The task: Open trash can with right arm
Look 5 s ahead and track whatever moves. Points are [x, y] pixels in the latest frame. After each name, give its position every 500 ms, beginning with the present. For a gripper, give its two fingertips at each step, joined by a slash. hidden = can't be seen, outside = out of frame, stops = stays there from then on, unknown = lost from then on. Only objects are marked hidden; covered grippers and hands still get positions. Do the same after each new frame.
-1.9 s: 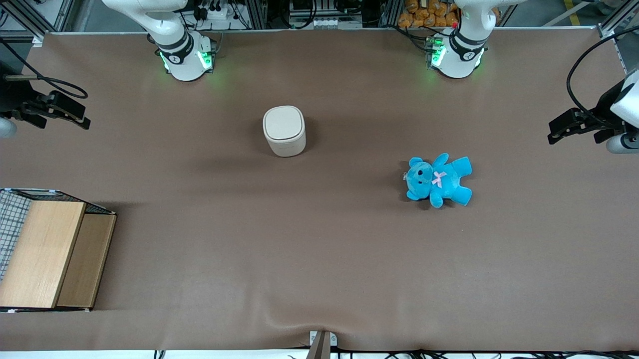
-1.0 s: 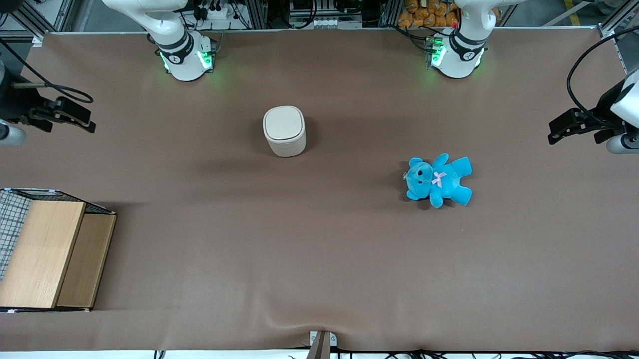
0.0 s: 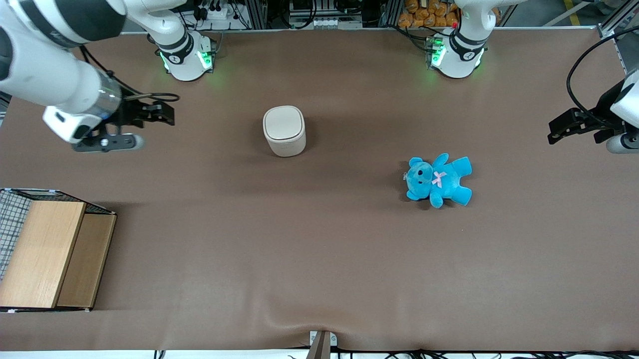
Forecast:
gripper: [143, 124]/[172, 121] [194, 123]/[202, 122] [220, 121]/[220, 121] [246, 119]/[246, 119] [261, 117]/[262, 117] [266, 124]/[266, 124] [268, 126]/[268, 125] [270, 128]/[270, 128] [270, 126]/[270, 126] [274, 121]/[274, 121] [287, 107]/[292, 107]

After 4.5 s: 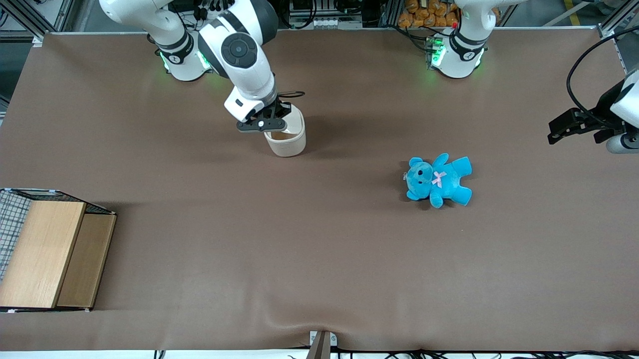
gripper: [274, 121]/[274, 121] [287, 107]/[293, 107] [258, 105]/[286, 109] [200, 122]/[231, 131] [162, 138]/[192, 146] [137, 145]/[169, 151] [107, 134]/[142, 137] [73, 119]/[111, 122] [39, 120]/[80, 121] [35, 127]/[76, 127] [35, 128]/[77, 127]

